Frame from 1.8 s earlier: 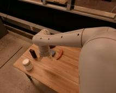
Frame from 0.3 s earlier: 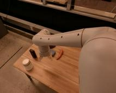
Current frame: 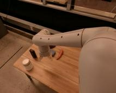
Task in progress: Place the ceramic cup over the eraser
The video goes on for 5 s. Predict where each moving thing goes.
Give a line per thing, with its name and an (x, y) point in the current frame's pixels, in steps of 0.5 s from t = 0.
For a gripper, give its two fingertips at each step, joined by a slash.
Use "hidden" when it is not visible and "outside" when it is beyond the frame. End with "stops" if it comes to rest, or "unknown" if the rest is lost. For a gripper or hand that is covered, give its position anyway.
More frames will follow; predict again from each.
robot's right gripper: (41, 61)/(52, 60) (41, 61)/(52, 60) (41, 61)/(52, 60) (41, 61)/(52, 60) (40, 57)/(51, 56) (37, 55)/(48, 53) (37, 54)/(48, 52) (36, 53)/(46, 50) (36, 53)/(47, 50) (32, 54)/(42, 50) (24, 57)/(34, 51)

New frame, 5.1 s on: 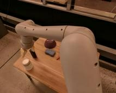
white ceramic cup: (28, 65) (28, 65) (28, 65) (28, 65) (28, 65) (28, 65) (28, 65) (28, 65) (27, 64) (25, 61) (24, 58)
robot's right gripper: (23, 58)/(33, 51) (18, 62)/(27, 55) (17, 65)/(27, 57) (19, 65)/(29, 57) (20, 66)/(29, 58) (21, 66)/(30, 58) (22, 66)/(31, 59) (25, 64)/(28, 62) (25, 62)/(26, 62) (24, 60)/(24, 59) (23, 56)/(24, 56)

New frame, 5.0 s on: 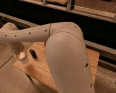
white ceramic cup: (24, 58) (27, 52) (30, 50) (32, 49) (32, 48) (31, 47) (31, 46) (31, 46) (31, 48) (32, 49) (32, 50)
robot's right gripper: (23, 56)/(24, 56) (26, 50)/(26, 50) (28, 48)/(29, 47) (31, 47)/(32, 47) (32, 46)/(33, 45) (30, 44)/(31, 44) (30, 45)/(31, 44) (31, 45)/(31, 44) (31, 45)/(32, 45) (31, 47)/(32, 46) (31, 48)/(32, 47)

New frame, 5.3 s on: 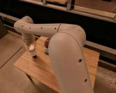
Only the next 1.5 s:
white ceramic cup: (32, 51) (33, 52) (34, 53) (34, 53)
robot's right gripper: (32, 49)/(33, 48) (33, 50)/(34, 50) (33, 51)/(34, 50) (33, 51)/(34, 51)

